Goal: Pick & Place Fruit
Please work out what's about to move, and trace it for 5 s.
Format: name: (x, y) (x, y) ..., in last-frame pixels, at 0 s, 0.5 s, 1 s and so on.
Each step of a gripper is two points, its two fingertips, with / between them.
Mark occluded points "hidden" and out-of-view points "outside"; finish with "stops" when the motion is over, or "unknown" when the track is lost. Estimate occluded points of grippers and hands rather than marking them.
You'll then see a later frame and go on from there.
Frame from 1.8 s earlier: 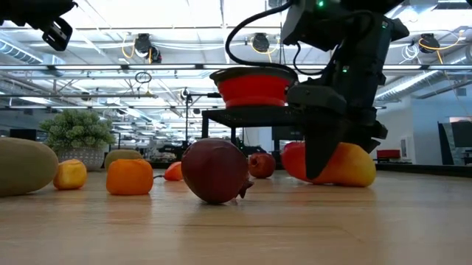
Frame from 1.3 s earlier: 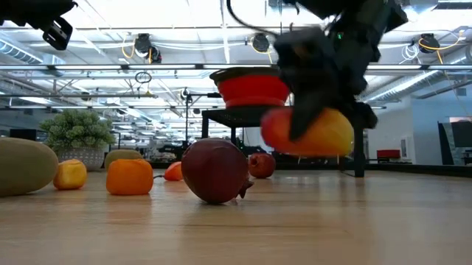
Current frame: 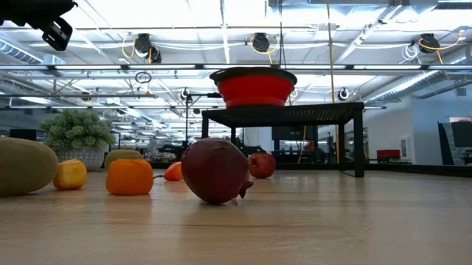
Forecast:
red and yellow mango: hidden hidden hidden hidden hidden hidden (277, 1) (271, 16) (264, 35) (263, 52) (263, 69)
robot's left gripper: (74, 4)/(72, 2) (74, 4)/(72, 2) (74, 4)/(72, 2) (74, 4)/(72, 2) (74, 4)/(72, 2) (78, 8)/(76, 5) (78, 8)/(76, 5) (78, 8)/(76, 5) (83, 12)/(81, 10) stops
robot's right gripper: outside outside outside outside outside outside outside/(274, 0) (266, 7)/(277, 14) (257, 35)/(267, 43) (251, 65)/(260, 74) (256, 71)/(265, 80)

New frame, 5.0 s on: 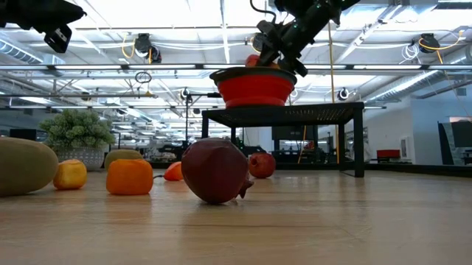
red and yellow mango: (263, 69) (262, 80) (260, 80) hidden hidden hidden hidden hidden hidden hidden hidden
robot's left gripper: (84, 14)/(83, 12) (85, 14)/(83, 12) (85, 14)/(83, 12) (85, 14)/(83, 12) (85, 14)/(83, 12) (85, 14)/(83, 12) (84, 13)/(82, 11) (84, 13)/(83, 11) (103, 14)/(102, 12) (146, 43)/(145, 41) (161, 53)/(161, 51)
robot's right gripper: (256, 71)/(265, 80) (254, 85)/(263, 92) (253, 82)/(262, 90) (250, 80)/(262, 90) (250, 62)/(257, 70) (257, 41)/(257, 42) (265, 19)/(265, 19) (297, 7)/(297, 7) outside outside outside

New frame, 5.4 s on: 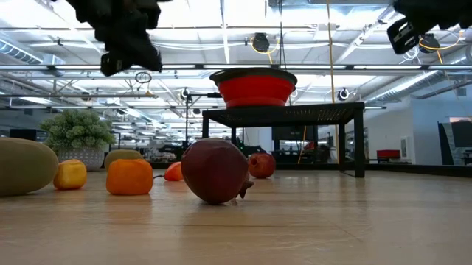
robot's left gripper: (161, 70)/(161, 69) (154, 94)/(155, 92) (150, 110)/(152, 109) (143, 116)/(145, 115) (143, 116)/(145, 115) (135, 122)/(152, 113) (118, 134)/(142, 125) (115, 147)/(141, 137) (116, 165)/(143, 157) (109, 179)/(137, 173) (111, 178)/(137, 173)
robot's right gripper: (394, 11)/(394, 11) (383, 40)/(383, 40) (382, 41)/(382, 41) (382, 41)/(382, 41) (382, 41)/(382, 41) (382, 41)/(382, 41) (382, 41)/(382, 41) (379, 43)/(379, 43) (378, 38)/(378, 38) (377, 32)/(377, 32) (377, 32)/(377, 32)

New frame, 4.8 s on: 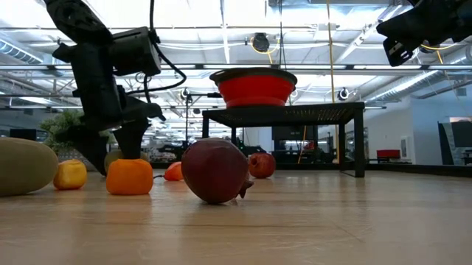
brown kiwi: (126, 163) (124, 163) (147, 129) (177, 52) hidden hidden hidden hidden hidden hidden (201, 1)
robot's left gripper: (109, 179)/(136, 174) (114, 178)/(138, 173) (125, 169)/(142, 163) (187, 67)/(192, 49) outside outside outside outside outside (190, 0)/outside (194, 2)/outside

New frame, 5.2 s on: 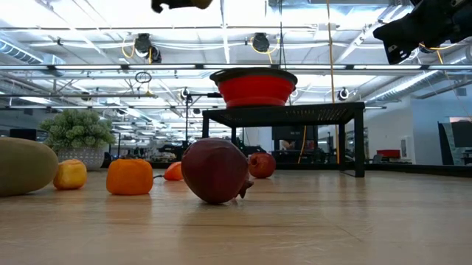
brown kiwi: (201, 1) (224, 19) (248, 38) (250, 49) (248, 57) hidden hidden hidden hidden hidden hidden
robot's left gripper: (207, 1)/outside (243, 21)/(251, 16) (254, 48)/(260, 43) (252, 61)/(256, 57) (247, 70)/(250, 66) (247, 73)/(250, 69) (246, 74)/(249, 69) (245, 75)/(249, 70) (236, 32)/(238, 23) (212, 19)/(213, 11) outside

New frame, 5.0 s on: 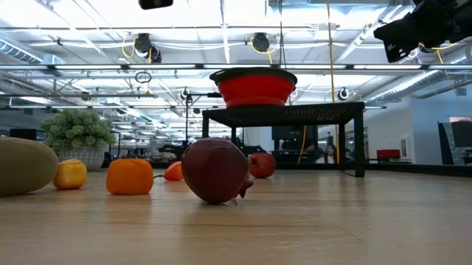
robot's left gripper: outside (97, 29)/(97, 28) (26, 83)/(26, 81) (17, 95)/(18, 92) (6, 102)/(13, 80) (3, 104)/(3, 74) outside outside outside outside outside

